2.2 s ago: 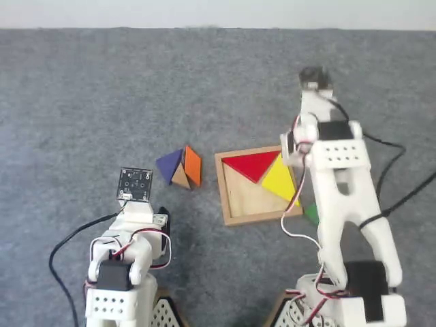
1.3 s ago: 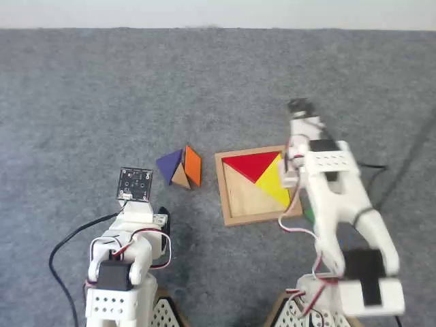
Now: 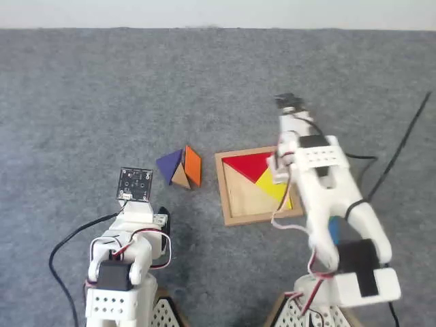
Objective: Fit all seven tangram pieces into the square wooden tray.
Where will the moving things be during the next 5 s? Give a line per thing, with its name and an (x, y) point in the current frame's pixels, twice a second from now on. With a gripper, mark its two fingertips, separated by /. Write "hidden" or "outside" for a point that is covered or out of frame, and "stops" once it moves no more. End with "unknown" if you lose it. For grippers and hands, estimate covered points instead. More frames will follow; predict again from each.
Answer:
left gripper: (141, 207)/(163, 208) (141, 207)/(163, 208) (141, 207)/(163, 208) (141, 207)/(163, 208) (141, 207)/(163, 208) (140, 212)/(160, 221) (136, 179)/(157, 190) (178, 169)/(202, 182) (178, 167)/(201, 176) (178, 157)/(202, 166) (178, 164)/(201, 173)
right gripper: (285, 183)/(294, 180) (282, 177)/(292, 174) (279, 172)/(290, 169) (282, 178)/(294, 175) (297, 191)/(309, 188) (317, 206)/(329, 205) (322, 212)/(334, 211) stops

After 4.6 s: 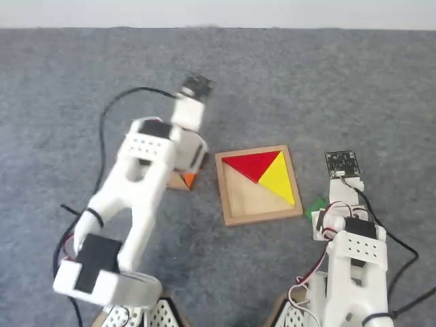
orange parallelogram: (190, 168) (190, 168) (186, 168) (185, 168) (183, 166) (187, 169) (187, 167) (188, 165) (189, 164) (219, 182) (237, 191)
left gripper: (179, 154)/(203, 163) (178, 167)/(201, 176) (176, 166)/(196, 173) (184, 169)/(204, 178) (174, 165)/(193, 172) (182, 165)/(199, 177) (182, 163)/(197, 176) (181, 162)/(194, 174) (183, 161)/(194, 176) (214, 176)/(218, 194) (233, 182)/(230, 201)

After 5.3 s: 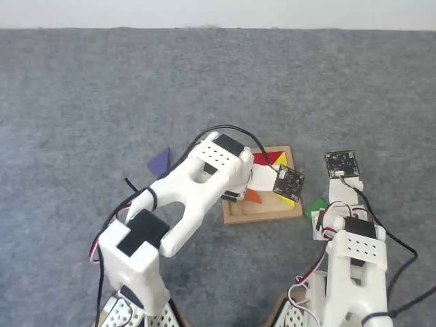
orange parallelogram: (243, 193) (241, 184) (230, 175) (199, 160) (199, 160) (198, 160) (197, 160) (196, 161) (195, 161) stops
left gripper: (238, 182)/(233, 200) (234, 175)/(230, 194) (222, 167)/(224, 183) (192, 154)/(210, 161) (190, 156)/(209, 161) (188, 158)/(207, 163) (186, 160)/(205, 166) (185, 162)/(203, 170) (185, 162)/(202, 170) (185, 161)/(202, 169) (183, 157)/(200, 165)

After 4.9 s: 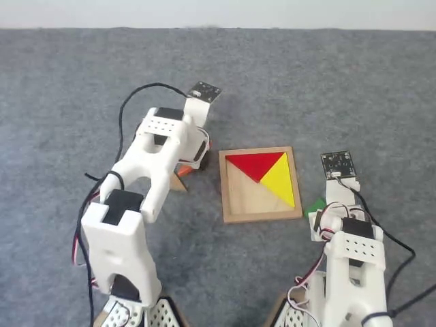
orange parallelogram: (194, 160) (186, 154) (182, 153) (179, 154) (187, 158) (223, 167) (234, 173) (237, 172) (240, 170) stops
red triangle: (256, 164) (256, 164) (256, 164) (256, 164) (256, 164) (256, 164) (258, 163) (261, 162) (264, 160) stops
left gripper: (185, 160)/(202, 169) (175, 143)/(191, 150) (174, 144)/(191, 151) (172, 149)/(190, 159) (180, 153)/(197, 161) (217, 162)/(235, 167) (226, 168)/(243, 172) (228, 165)/(247, 169) (216, 160)/(238, 165) (178, 159)/(200, 161) (140, 158)/(162, 158)
right gripper: (321, 214)/(332, 213) (321, 214)/(332, 213) (321, 214)/(332, 213) (321, 214)/(332, 213) (321, 214)/(332, 213) (321, 214)/(332, 213) (321, 214)/(332, 213) (321, 214)/(332, 213) (317, 212)/(328, 210) (307, 207)/(318, 204) (296, 203)/(307, 198)

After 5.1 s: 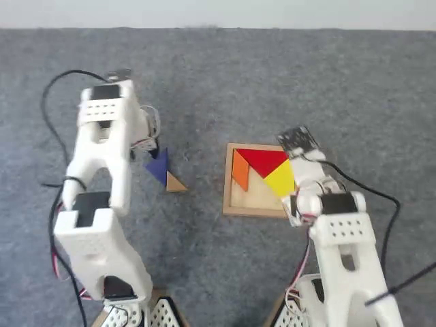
small brown triangle: (174, 184) (174, 184) (174, 184) (174, 184) (174, 183) (174, 183) hidden hidden (181, 178) stops
left gripper: (132, 158)/(155, 157) (103, 158)/(124, 155) (73, 158)/(93, 152) (123, 170)/(144, 170) (166, 183)/(186, 187) (168, 187)/(186, 193) (168, 182)/(185, 195) (168, 175)/(178, 193) (170, 169)/(169, 187) (178, 171)/(175, 194) (179, 173)/(176, 198)
right gripper: (294, 202)/(305, 197) (245, 193)/(255, 187) (196, 184)/(204, 176) (253, 195)/(263, 190) (304, 207)/(314, 203) (303, 211)/(314, 206) stops

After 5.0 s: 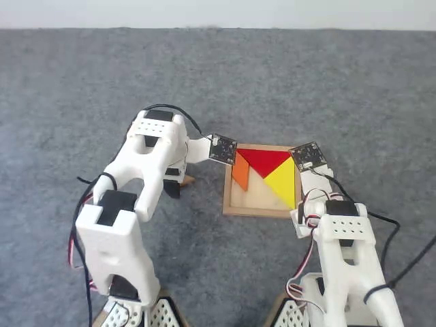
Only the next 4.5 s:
small brown triangle: (181, 178) hidden (200, 178) (200, 178) (202, 179) (205, 179) (207, 179) (211, 177) (213, 179) (211, 181)
left gripper: (179, 173)/(176, 198) (178, 168)/(183, 183) (206, 158)/(220, 173) (187, 163)/(201, 176) (184, 167)/(198, 179) (188, 170)/(202, 182) (193, 173)/(207, 185) (200, 173)/(215, 185) (206, 176)/(222, 187) (206, 166)/(222, 176)

